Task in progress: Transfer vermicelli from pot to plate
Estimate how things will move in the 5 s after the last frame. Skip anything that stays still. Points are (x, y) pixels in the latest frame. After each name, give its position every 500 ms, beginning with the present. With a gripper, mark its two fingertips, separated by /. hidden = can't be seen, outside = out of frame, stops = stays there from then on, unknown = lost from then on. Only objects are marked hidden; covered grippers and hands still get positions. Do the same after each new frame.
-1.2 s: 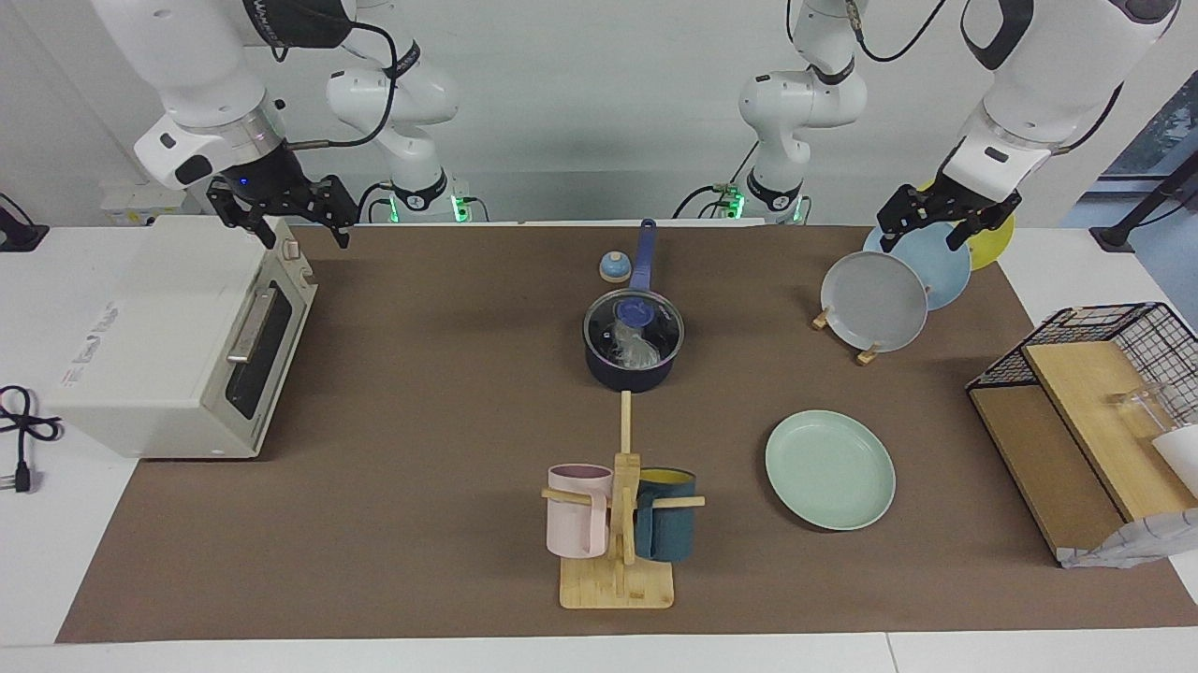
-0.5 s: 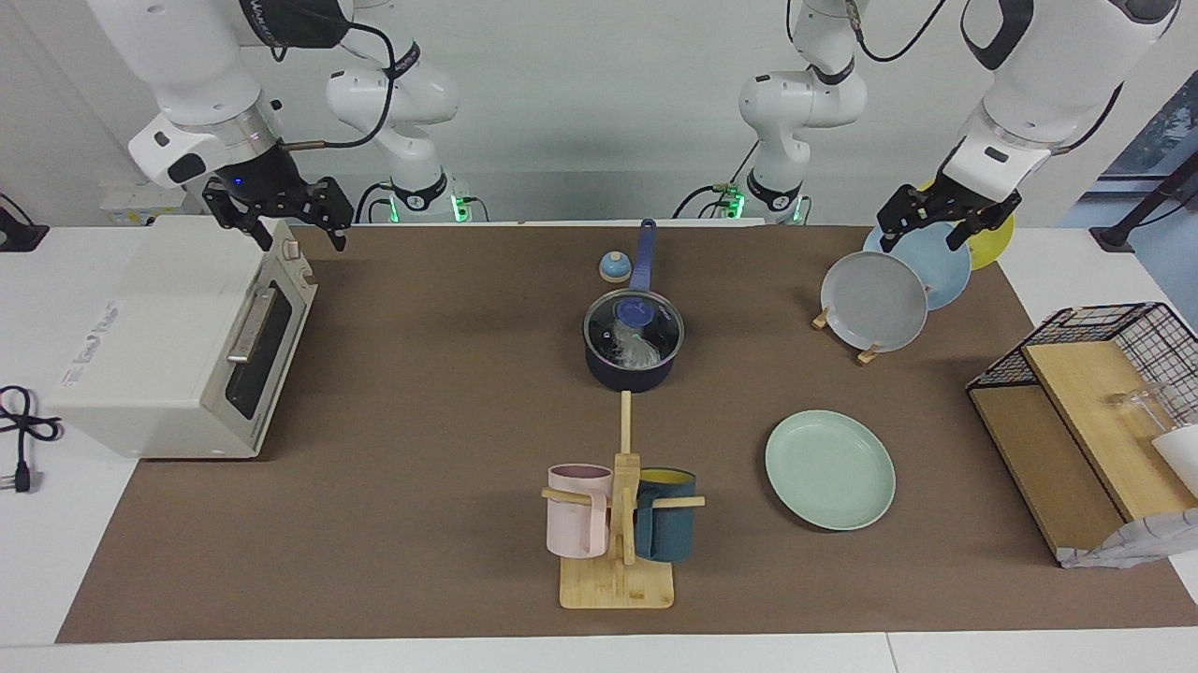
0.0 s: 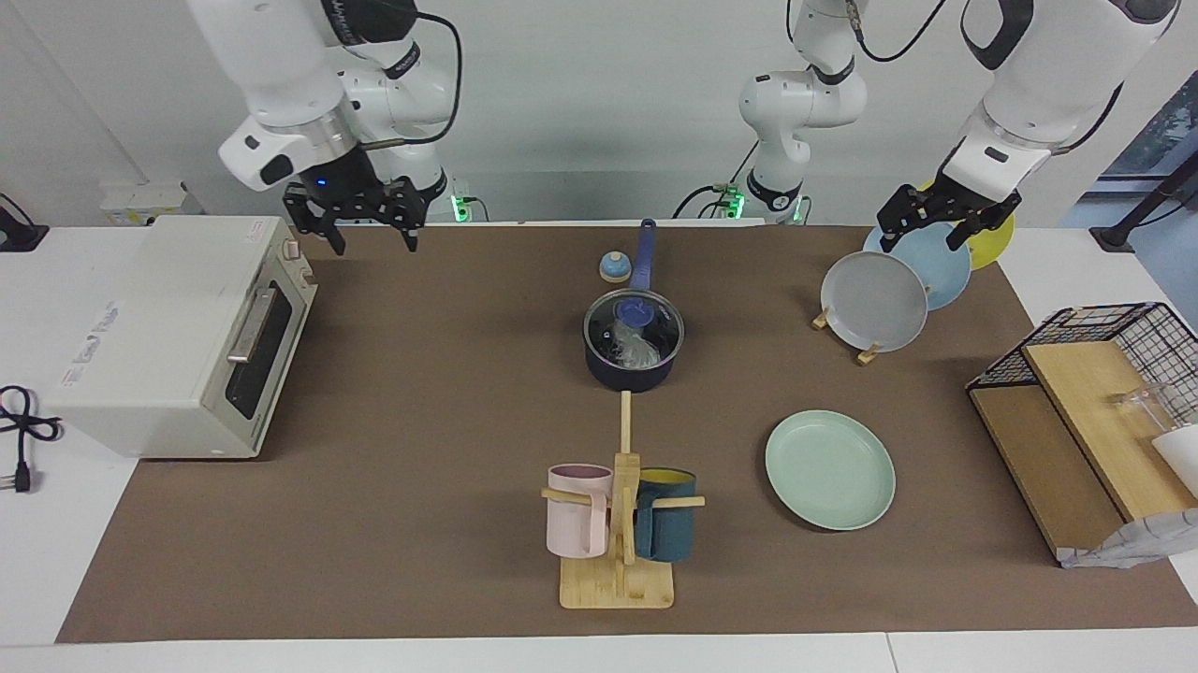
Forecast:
glass lid with blue knob: (633, 329) (633, 329) (633, 329) (633, 329) (633, 329) (633, 329) (621, 331) (558, 349) (477, 374) (431, 386) (418, 386)
robot's left gripper: (890, 248)/(951, 245) (890, 248)/(951, 245) (890, 248)/(951, 244) (891, 248)/(953, 244) (892, 248)/(954, 244) (893, 248)/(955, 244) (893, 248)/(955, 244) (845, 257)/(907, 255) (673, 287)/(728, 283) (614, 324)/(663, 322) (605, 340)/(652, 339)
robot's right gripper: (343, 251)/(409, 247) (516, 279)/(576, 284) (607, 303)/(661, 309) (606, 312)/(658, 317) (607, 311)/(656, 315) (616, 314)/(652, 316) (613, 309)/(650, 311) (551, 329)/(590, 329) (400, 368)/(441, 364) stops

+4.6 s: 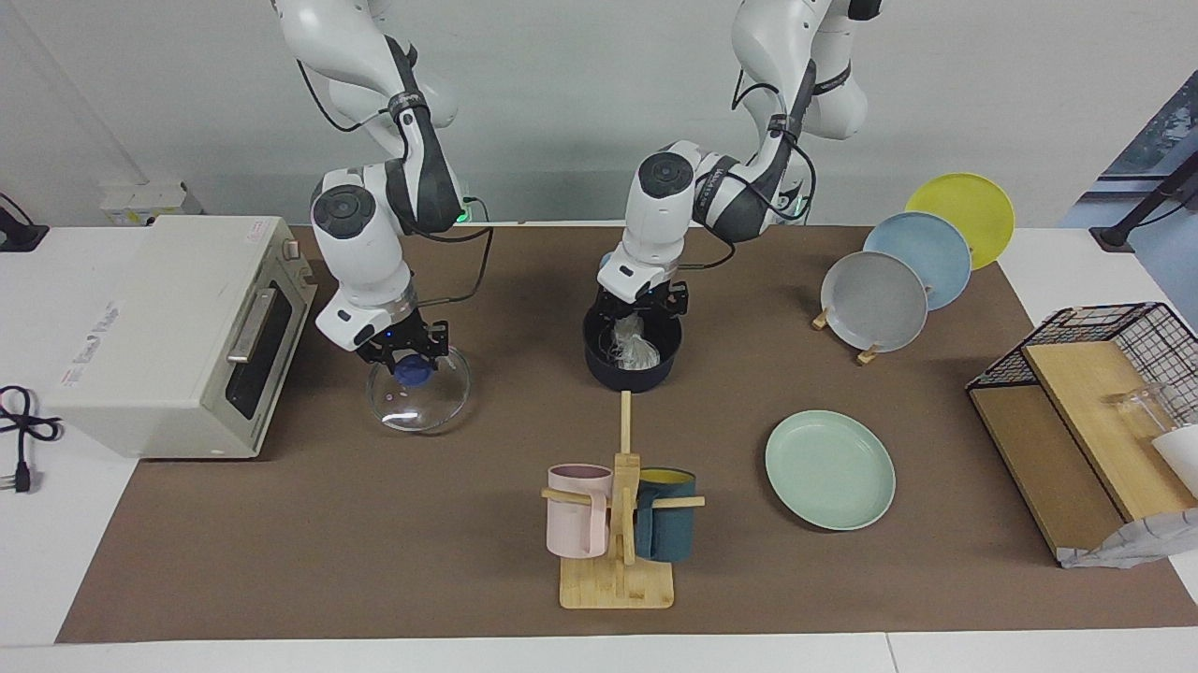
white vermicelli bundle: (635, 346) (635, 348) (633, 350) (721, 374) (811, 399) (843, 448) (835, 478) stops
robot's left gripper: (612, 330)/(661, 328) (604, 342)/(650, 340) (622, 345)/(634, 344) (665, 304)/(677, 304) (824, 340)/(836, 339) (833, 427)/(845, 428) (830, 460)/(842, 462) (851, 418)/(906, 422) (911, 297)/(975, 297) (904, 260)/(963, 257) (894, 240)/(956, 235)
robot's right gripper: (398, 375)/(435, 371) (396, 372)/(433, 367) (373, 361)/(428, 355) (299, 277)/(366, 276) (269, 258)/(337, 260) (271, 243)/(338, 245) (262, 243)/(329, 245) (262, 243)/(329, 246) (259, 244)/(326, 247) (243, 245)/(309, 250) (244, 244)/(310, 249)

